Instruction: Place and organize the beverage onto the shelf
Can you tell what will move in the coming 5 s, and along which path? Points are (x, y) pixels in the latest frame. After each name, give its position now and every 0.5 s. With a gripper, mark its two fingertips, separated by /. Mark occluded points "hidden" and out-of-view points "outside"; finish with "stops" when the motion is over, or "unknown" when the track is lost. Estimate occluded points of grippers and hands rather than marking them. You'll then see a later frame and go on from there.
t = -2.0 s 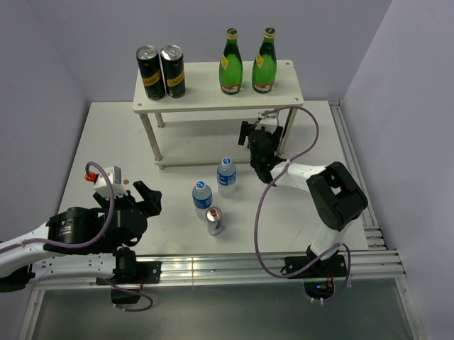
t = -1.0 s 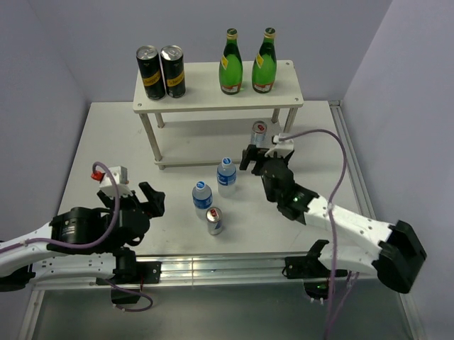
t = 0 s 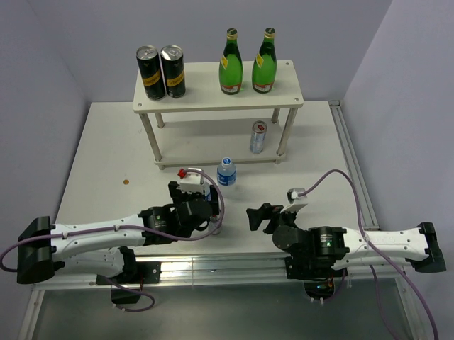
robot's left gripper: (190, 191)/(216, 194) (188, 191)/(213, 193) (192, 186)/(210, 187) (186, 186)/(203, 186) (173, 164)/(190, 164) (165, 145)/(183, 143) (168, 133)/(185, 130) (165, 131)/(181, 126) (164, 128)/(179, 122) (161, 126)/(179, 116) (160, 125)/(180, 114)

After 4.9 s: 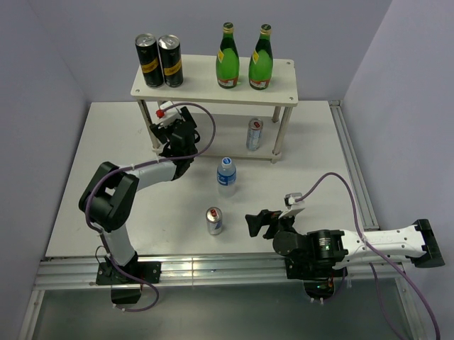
blue-label water bottle: (226, 177) (226, 177) (226, 177) (226, 177) (226, 177) (226, 177) (226, 177) (226, 177) (227, 177) (222, 172) (215, 167)
robot's left gripper: (160, 125)/(180, 114) (160, 125)/(180, 114) (165, 123)/(187, 114) (168, 119)/(191, 112) (166, 123)/(190, 118) (178, 140)/(201, 142) (205, 177)/(222, 188) (207, 175)/(226, 184) (216, 172)/(233, 181) (223, 166)/(237, 173) (206, 163)/(221, 167)

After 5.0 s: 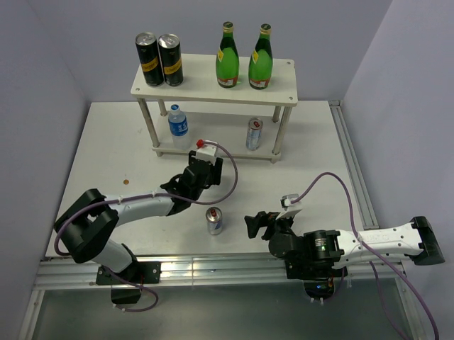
blue-label water bottle: (179, 127) (179, 127) (179, 127) (177, 126) (171, 124) stops
silver and blue can: (214, 220) (214, 220) (214, 220) (214, 220) (214, 220) (214, 220) (214, 220) (213, 220) (212, 218) (210, 216) (211, 211)
robot's left gripper: (204, 162)/(219, 166) (188, 143)/(204, 145) (189, 134)/(205, 135) (188, 131)/(204, 132) (182, 126)/(198, 126) (179, 124)/(198, 123) (174, 119)/(199, 117) (173, 131)/(200, 129) (149, 165)/(175, 161) (133, 184)/(159, 179) (132, 184)/(158, 179)
robot's right gripper: (246, 217)/(268, 213) (246, 217)/(268, 213) (246, 217)/(268, 213) (246, 217)/(268, 213) (246, 218)/(268, 214) (246, 218)/(268, 214) (246, 218)/(268, 214) (243, 219)/(266, 214) (207, 249)/(228, 234) (194, 235)/(216, 223) (201, 216)/(215, 212)

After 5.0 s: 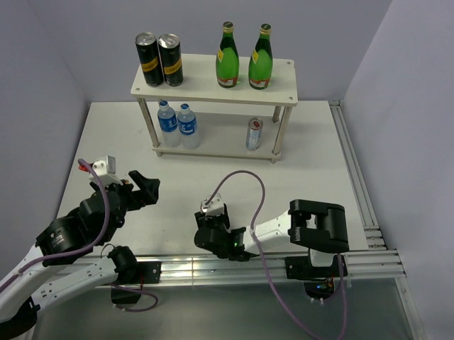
silver and blue can: (211, 210) hidden hidden hidden hidden hidden hidden hidden (237, 132) stops
robot's left gripper: (133, 184)/(158, 179) (137, 185)/(162, 181) (139, 184)/(163, 181) (139, 184)/(164, 181) stops
robot's right gripper: (201, 214)/(215, 210) (204, 180)/(219, 178) (219, 139)/(234, 139) (226, 141)/(240, 142) (227, 137)/(240, 138) (228, 133)/(244, 136) (224, 133)/(246, 136) (224, 135)/(246, 138) (235, 142)/(257, 148) (233, 157)/(257, 163) (229, 191)/(257, 191)

